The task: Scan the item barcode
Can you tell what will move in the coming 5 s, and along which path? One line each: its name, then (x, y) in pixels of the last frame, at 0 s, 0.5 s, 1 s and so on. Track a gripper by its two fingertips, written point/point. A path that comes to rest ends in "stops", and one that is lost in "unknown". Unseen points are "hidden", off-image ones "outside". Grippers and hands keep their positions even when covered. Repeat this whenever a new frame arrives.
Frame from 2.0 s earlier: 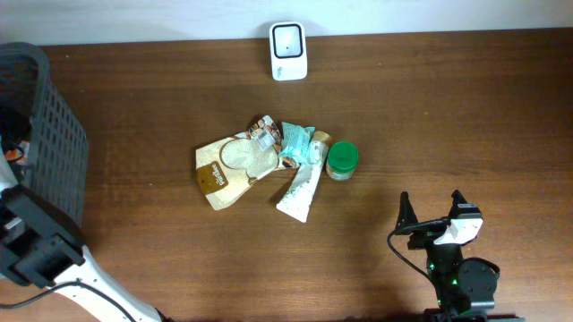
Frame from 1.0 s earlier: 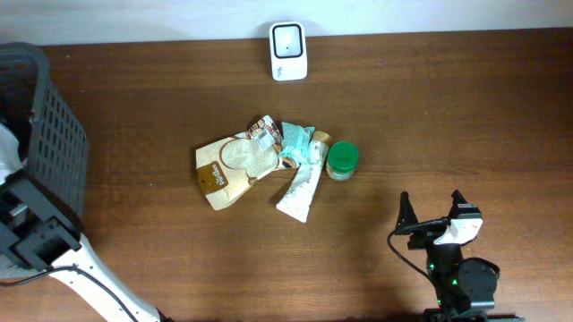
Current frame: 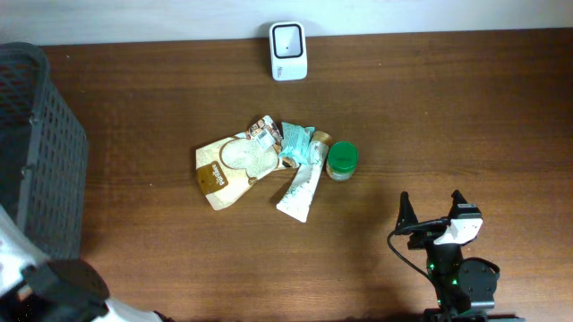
small orange and white packet: hidden (136, 67) (286, 114) hidden hidden hidden hidden (363, 157) stops
robot's left gripper: outside (157, 50)/(157, 50) (310, 122)/(310, 122) (351, 148)/(351, 148) (366, 134)/(366, 134) (370, 137)/(373, 139) (361, 132)/(382, 146) (288, 96)/(323, 110) (166, 96)/(212, 92) (150, 99)/(196, 92) (150, 99)/(196, 92)
robot's right gripper: (404, 194)/(450, 195) (404, 194)/(450, 195) (404, 194)/(450, 195) (404, 194)/(450, 195) (404, 194)/(450, 195) (404, 194)/(450, 195) (404, 194)/(450, 195) (404, 194)/(450, 196) (408, 193)/(454, 197) (408, 193)/(454, 197) (385, 197)/(428, 188)

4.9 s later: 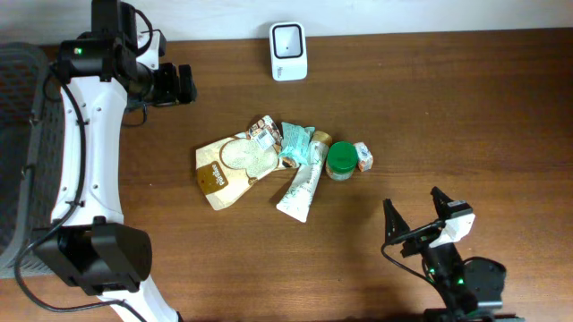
small orange and white packet: (363, 157) (363, 157) (363, 157) (363, 156) (365, 152) (367, 152) (369, 153) (371, 156) (374, 160) (371, 163) (368, 166)
robot's right gripper: (385, 200)/(428, 192) (374, 164)/(414, 164) (376, 183)/(384, 185) (362, 178)/(368, 181) (376, 164)/(383, 167) (381, 136)/(390, 142) (360, 144)/(372, 147) (373, 164)/(389, 167) (377, 149)/(395, 151) (372, 161)/(390, 162) (375, 165)/(394, 167)

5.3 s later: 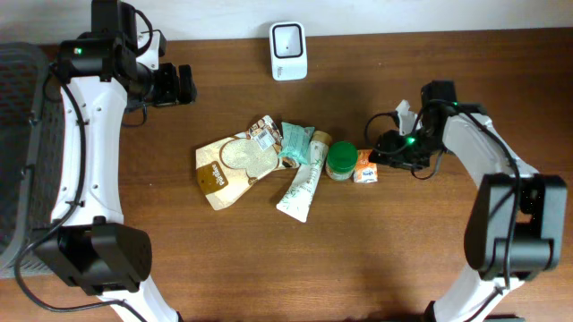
small orange and white packet: (365, 167) (365, 167) (374, 147) (372, 128) (348, 121) (324, 113) (309, 75) (311, 27) hidden hidden hidden
robot's right gripper: (371, 160)/(388, 164) (366, 166)/(375, 169) (379, 168)/(379, 169) (363, 120)/(363, 120) (341, 116)/(341, 116) (330, 118)/(330, 118) (300, 100)/(300, 100) (322, 8)/(323, 8) (301, 15)/(301, 14) (296, 32)/(296, 32) (298, 37)/(298, 37)

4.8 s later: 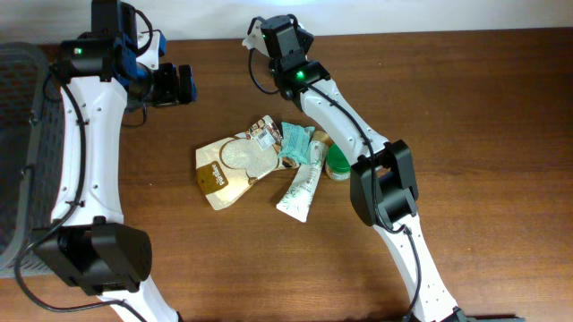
small orange and white packet: hidden hidden (401, 83) (451, 151) (458, 171) stops
robot's right gripper: (297, 34)/(297, 34) (300, 34)/(301, 34) (407, 84)/(407, 84) (458, 156)/(459, 156) (454, 159)/(470, 169) (359, 127)/(389, 127) (314, 143)/(352, 129) (317, 148)/(357, 142) (324, 156)/(360, 154) (326, 162)/(361, 160) (331, 169)/(356, 161)

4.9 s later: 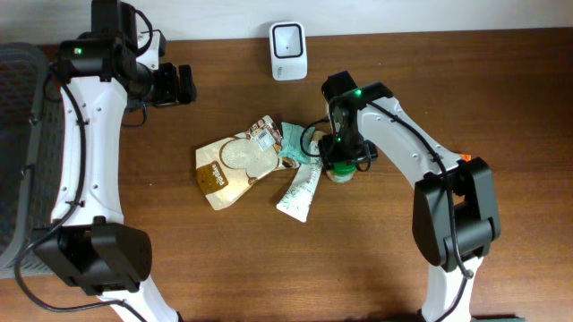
jar with green lid: (342, 164) (344, 166) (353, 157) (348, 160) (346, 160) (352, 163) (358, 165) (358, 165) (358, 164) (357, 161) (356, 167)
robot's right gripper: (329, 166)/(356, 160) (338, 174)/(355, 151) (343, 166)/(363, 139) (325, 155)/(364, 156) (330, 150)/(363, 152) (336, 153)/(364, 152) (341, 147)/(380, 138) (343, 162)/(381, 162) (343, 164)/(374, 164) (349, 161)/(367, 151) (357, 170)/(359, 147)

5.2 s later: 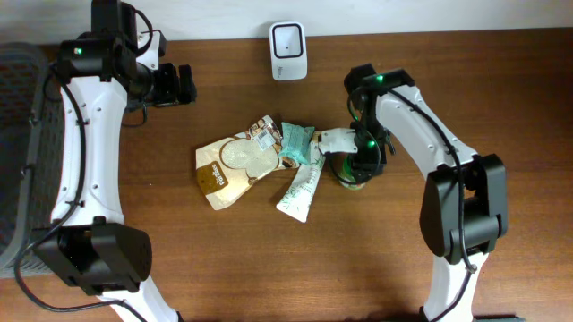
jar with green lid: (356, 170) (357, 173) (357, 174) (356, 174) (351, 172) (346, 162) stops
robot's right gripper: (360, 179)/(359, 157) (355, 178)/(364, 145) (338, 151)/(373, 136) (340, 172)/(375, 169) (340, 166)/(365, 171) (336, 146)/(358, 166) (333, 138)/(372, 129) (329, 157)/(364, 142) (333, 158)/(364, 143) (337, 158)/(362, 146) (339, 157)/(358, 150)

